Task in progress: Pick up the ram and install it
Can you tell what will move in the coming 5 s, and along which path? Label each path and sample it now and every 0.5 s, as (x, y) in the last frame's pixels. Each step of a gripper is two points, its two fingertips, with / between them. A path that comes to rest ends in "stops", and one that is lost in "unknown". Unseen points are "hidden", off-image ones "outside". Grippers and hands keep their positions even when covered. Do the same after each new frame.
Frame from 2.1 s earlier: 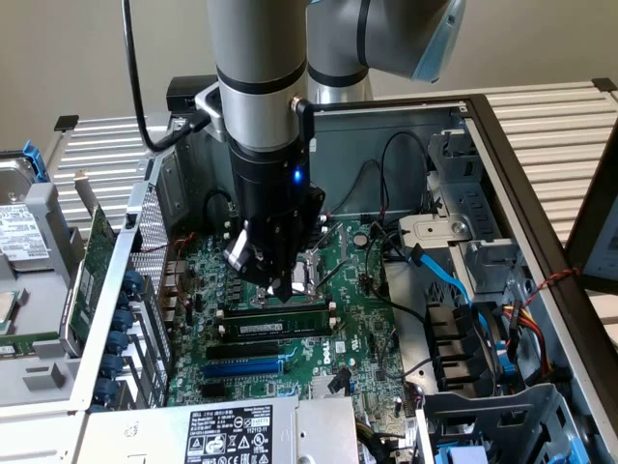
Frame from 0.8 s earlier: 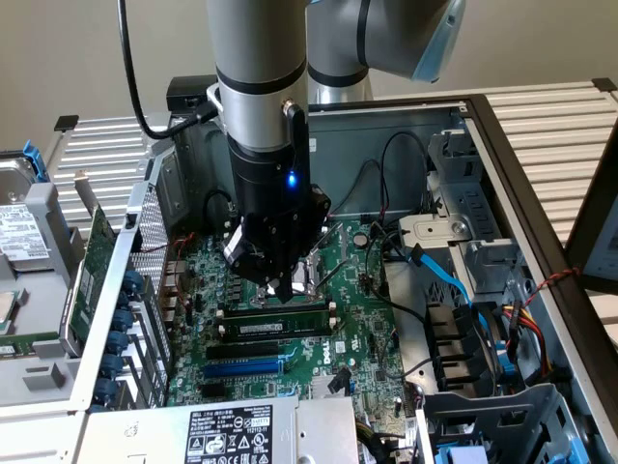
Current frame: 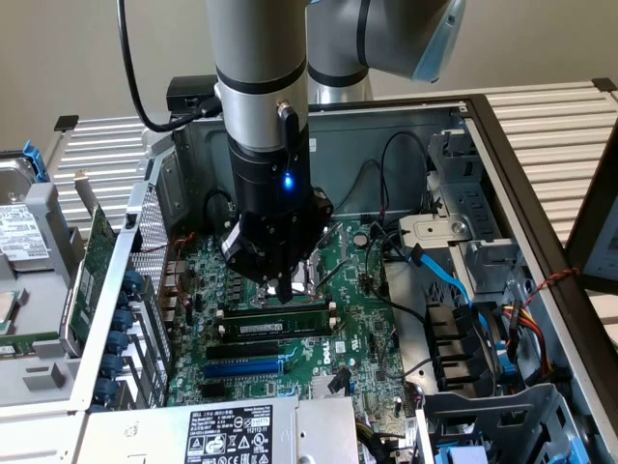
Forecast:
black robot gripper: (282, 303)/(287, 300) (281, 303)/(286, 300) (279, 303)/(284, 302) (276, 304)/(282, 304) (277, 304)/(282, 304) (277, 304)/(283, 304) (285, 303)/(291, 302) (295, 302)/(301, 301) (301, 303)/(308, 302) (306, 305)/(313, 304) (309, 309)/(316, 308)

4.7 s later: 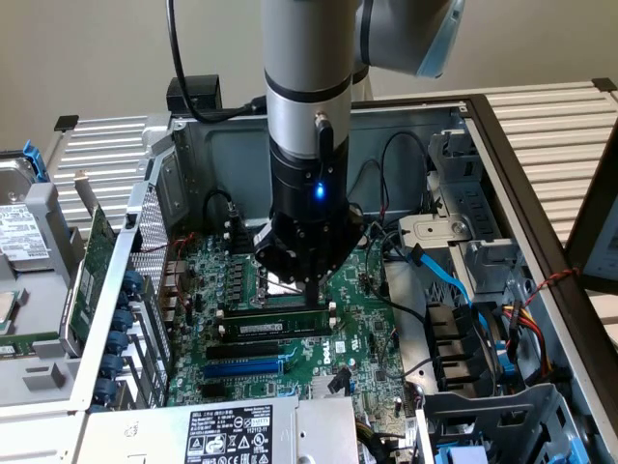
black robot gripper: (308, 306)/(315, 305) (309, 311)/(316, 310) (310, 314)/(317, 313) (310, 317)/(317, 316) (311, 319)/(318, 318) (311, 321)/(318, 320) (312, 322)/(318, 321) (311, 321)/(317, 320) (309, 318)/(315, 317) (303, 312)/(309, 311) (297, 306)/(304, 305)

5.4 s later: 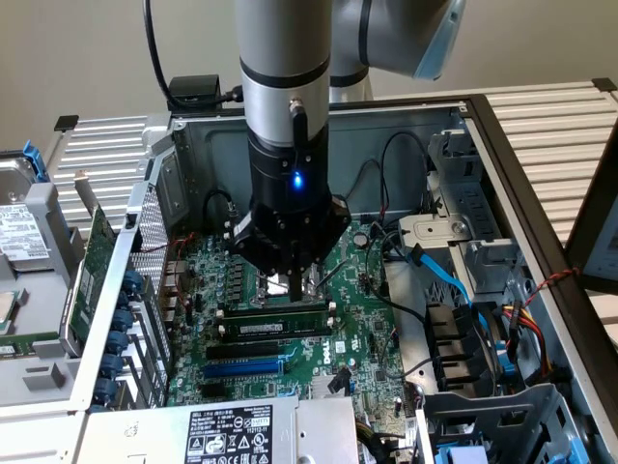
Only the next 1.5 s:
black robot gripper: (293, 301)/(299, 300) (280, 298)/(287, 297) (272, 297)/(278, 296) (270, 298)/(277, 297)

